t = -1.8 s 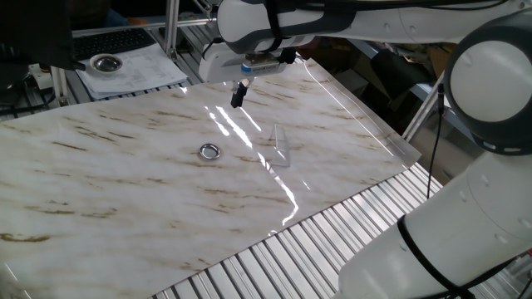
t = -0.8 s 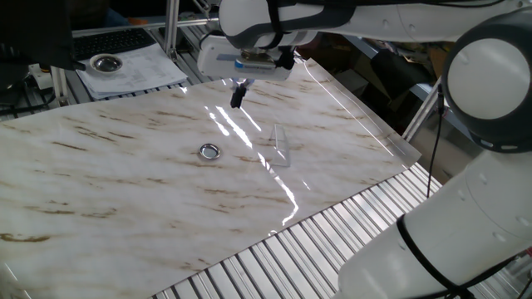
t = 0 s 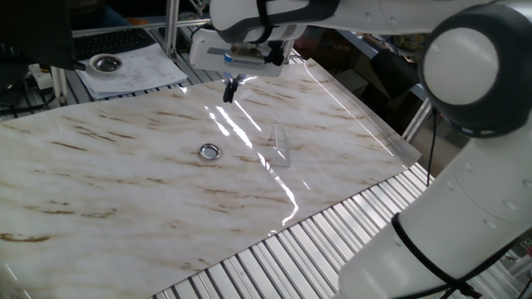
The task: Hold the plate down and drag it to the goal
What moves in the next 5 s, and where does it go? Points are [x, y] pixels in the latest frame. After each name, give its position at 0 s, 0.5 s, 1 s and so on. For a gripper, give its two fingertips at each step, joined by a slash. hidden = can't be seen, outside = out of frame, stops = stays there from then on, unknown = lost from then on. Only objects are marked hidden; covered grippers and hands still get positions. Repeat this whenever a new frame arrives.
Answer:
gripper: [227, 101]/[227, 101] [224, 101]/[224, 101] [217, 98]/[217, 98] [217, 98]/[217, 98] [217, 98]/[217, 98] [217, 98]/[217, 98] [219, 101]/[219, 101] [219, 107]/[219, 107] [212, 118]/[212, 118] [209, 126]/[209, 126] [208, 136]/[208, 136]

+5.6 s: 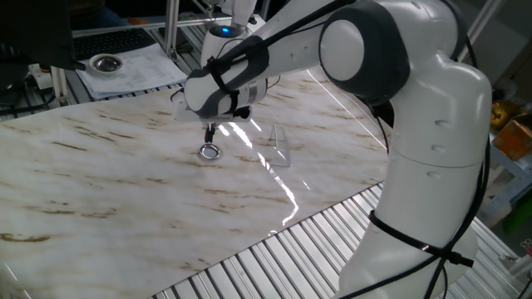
gripper: [208, 141]/[208, 141] [208, 144]/[208, 144] [208, 147]/[208, 147] [208, 149]/[208, 149] [210, 150]/[210, 150] [211, 151]/[211, 151] [214, 152]/[214, 152] stops

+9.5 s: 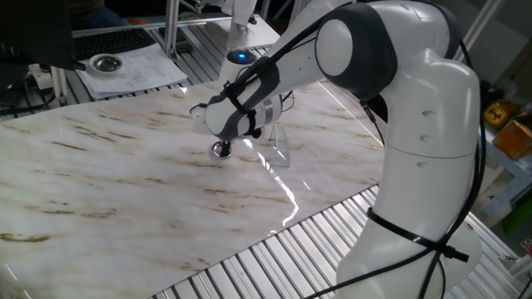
small round metal plate: [221, 149] [229, 151] [238, 152] [246, 153] [251, 153] [255, 153] [258, 152] stops
gripper: [223, 154]/[223, 154] [230, 154]/[230, 154] [243, 153]/[243, 153] [249, 153]/[249, 153] [256, 152]/[256, 152] [260, 152]/[260, 152] [263, 151]/[263, 151] [266, 151]/[266, 151] [267, 151]/[267, 151] [265, 148]/[265, 148] [259, 145]/[259, 145]

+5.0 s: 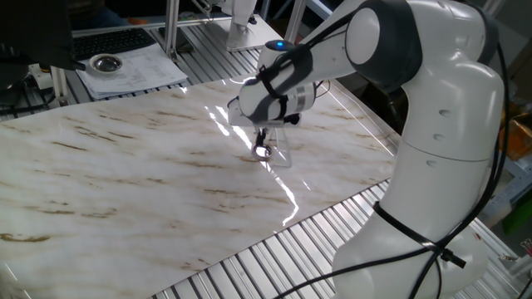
small round metal plate: [262, 152] [262, 152] [262, 152] [262, 152] [262, 152] [266, 152] [270, 153] [274, 153] stops
gripper: [259, 145]/[259, 145] [253, 146]/[253, 146] [251, 146]/[251, 146] [246, 150]/[246, 150] [248, 151]/[248, 151] [251, 152]/[251, 152] [258, 152]/[258, 152] [260, 152]/[260, 152] stops

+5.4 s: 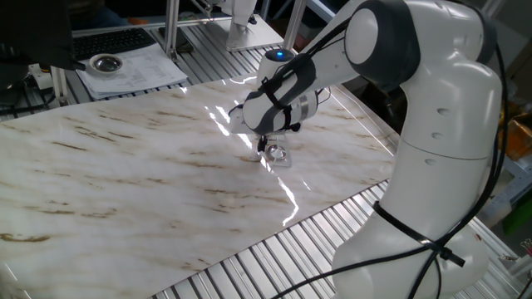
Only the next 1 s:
gripper: [260, 151]/[260, 151] [255, 145]/[255, 145] [248, 130]/[248, 130]

